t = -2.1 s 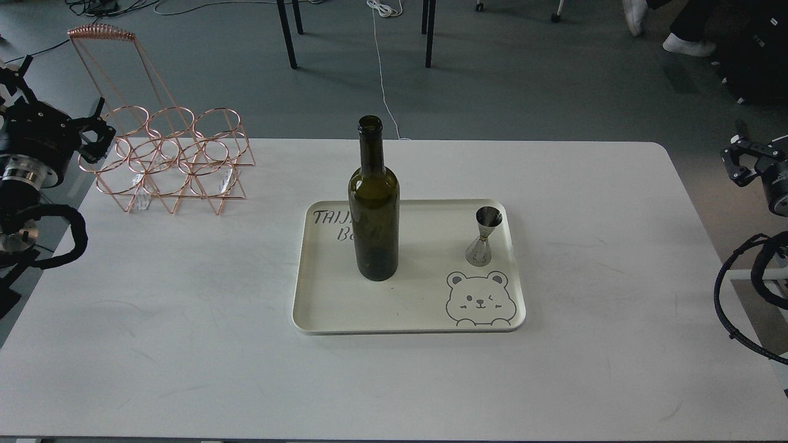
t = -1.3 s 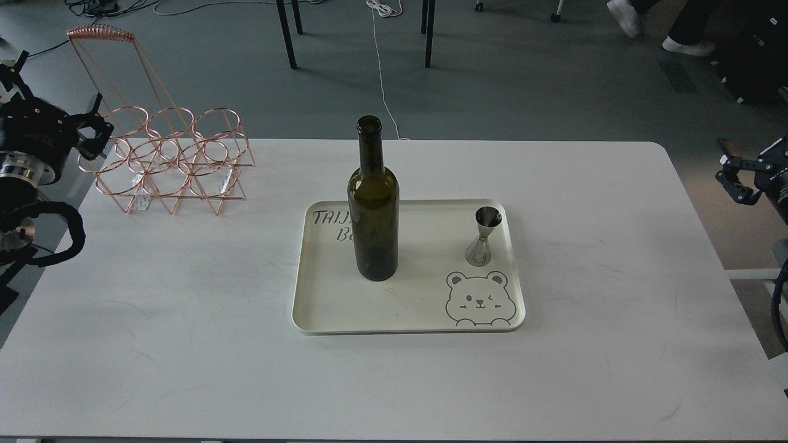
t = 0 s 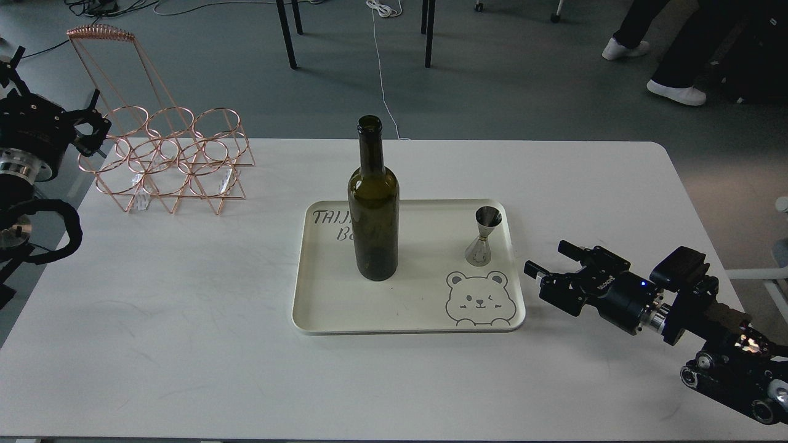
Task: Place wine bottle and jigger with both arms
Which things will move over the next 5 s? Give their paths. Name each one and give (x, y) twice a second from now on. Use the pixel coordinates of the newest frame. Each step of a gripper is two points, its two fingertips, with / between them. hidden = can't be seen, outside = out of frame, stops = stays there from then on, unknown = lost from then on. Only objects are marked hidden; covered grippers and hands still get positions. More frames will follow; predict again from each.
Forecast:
steel jigger: (484, 236) (484, 236) (484, 237) (484, 239) (504, 232) (555, 226) (619, 239) (628, 249) stops
robot's left gripper: (19, 53)/(89, 88) (10, 48)/(81, 84) (9, 46)/(79, 84) (3, 43)/(74, 81) outside/(71, 80) outside/(70, 80) (1, 43)/(72, 81) (2, 42)/(73, 80) outside/(71, 79) outside/(68, 78) outside/(55, 74)
robot's right gripper: (526, 267)/(557, 249) (483, 251)/(509, 232) (462, 234)/(476, 224) (472, 229)/(474, 227) (493, 210)/(496, 208) (547, 178)/(550, 177) (604, 212)/(608, 211) (610, 227)/(624, 222) (611, 235)/(637, 226) (624, 252)/(653, 242) (670, 215)/(701, 211)

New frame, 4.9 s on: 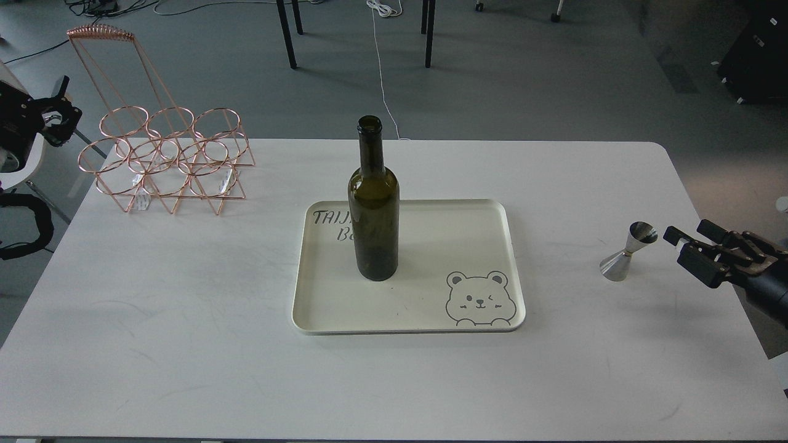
dark green wine bottle: (374, 207) (374, 207) (374, 207) (374, 207) (374, 207) (374, 207) (374, 207) (374, 207) (359, 179) (291, 106) (202, 81)
robot's left gripper: outside/(58, 75) outside/(46, 71) outside/(44, 46) (210, 72)/(198, 102) (332, 171)/(299, 134) (390, 162)/(358, 127) (401, 153)/(377, 128) (397, 153)/(384, 139) (395, 131)/(386, 122) (285, 25)/(276, 17) outside
robot's right gripper: (666, 238)/(697, 231) (727, 52)/(749, 70) outside/(761, 38) outside/(774, 39) outside/(781, 37) outside/(781, 36) outside/(783, 35) outside/(782, 35) outside/(783, 36) outside outside

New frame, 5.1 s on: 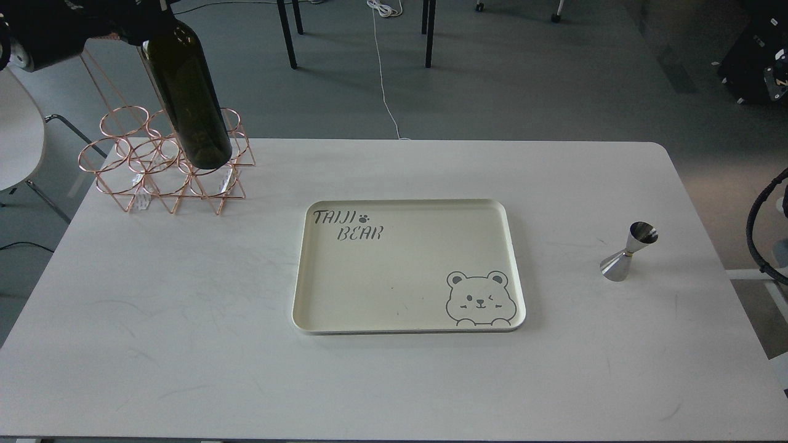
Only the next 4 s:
dark green wine bottle: (182, 75) (167, 78) (174, 86) (188, 106) (196, 125) (194, 134) stops
robot's left gripper: outside outside (162, 1)/outside (191, 28)/(179, 24) (193, 44)/(172, 36) (196, 43)/(150, 29) outside outside outside/(46, 79)
robot's right gripper: outside outside outside outside outside outside outside outside outside/(777, 121)

